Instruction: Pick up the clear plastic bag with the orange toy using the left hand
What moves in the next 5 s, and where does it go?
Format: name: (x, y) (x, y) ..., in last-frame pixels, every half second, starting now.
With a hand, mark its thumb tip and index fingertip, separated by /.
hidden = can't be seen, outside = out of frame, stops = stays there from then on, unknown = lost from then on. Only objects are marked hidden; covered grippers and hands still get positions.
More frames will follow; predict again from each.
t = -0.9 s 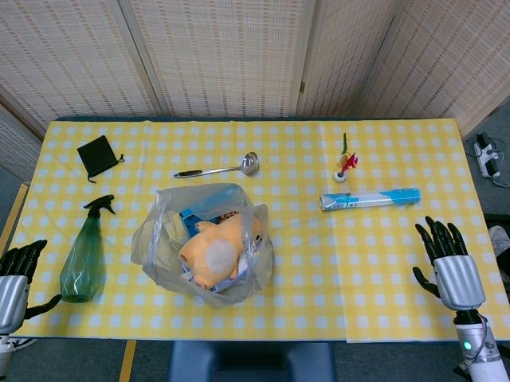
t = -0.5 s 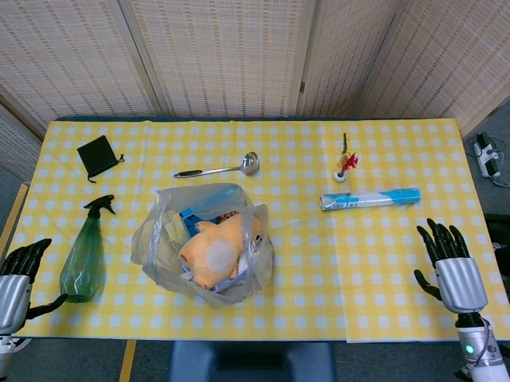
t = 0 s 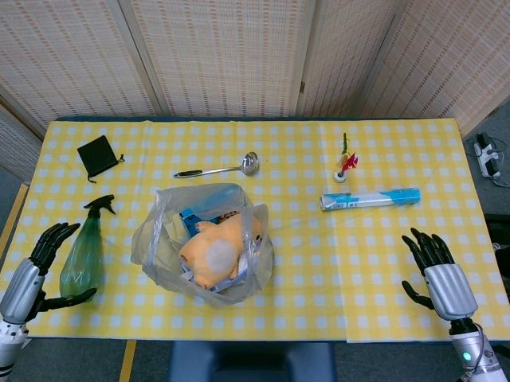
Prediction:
clear plastic bag with orange toy: (206, 244) (206, 244) (206, 244) (206, 243) (207, 243) (208, 243) (210, 244) (211, 244) (212, 243) (217, 243) (220, 243)
left hand: (96, 290)/(80, 224) (138, 286)/(134, 228) (154, 287)/(151, 227) (155, 287)/(156, 229) (160, 288)/(166, 230) (161, 291)/(166, 234) (171, 298)/(178, 242) (180, 299)/(189, 243) (194, 298)/(208, 243) (216, 302)/(237, 248) (239, 307)/(266, 254)
right hand: (403, 282)/(402, 236) (399, 287)/(397, 241) (398, 292)/(396, 245) (397, 292)/(395, 245) (397, 292)/(394, 245) (396, 294)/(394, 246) (397, 295)/(395, 247) (398, 294)/(396, 247) stops

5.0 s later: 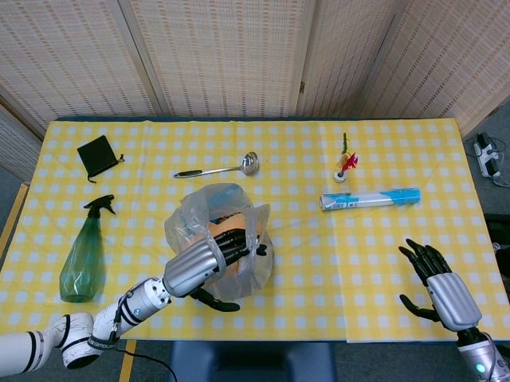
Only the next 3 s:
clear plastic bag with orange toy: (220, 243) (221, 244) (225, 244) (229, 248) (233, 250) (231, 251) (227, 253)
left hand: (239, 307)/(266, 254) (250, 310)/(279, 257) (263, 318)/(295, 266) (270, 335)/(304, 287) (268, 349)/(292, 311) (265, 307)/(267, 289) (241, 244)/(221, 252)

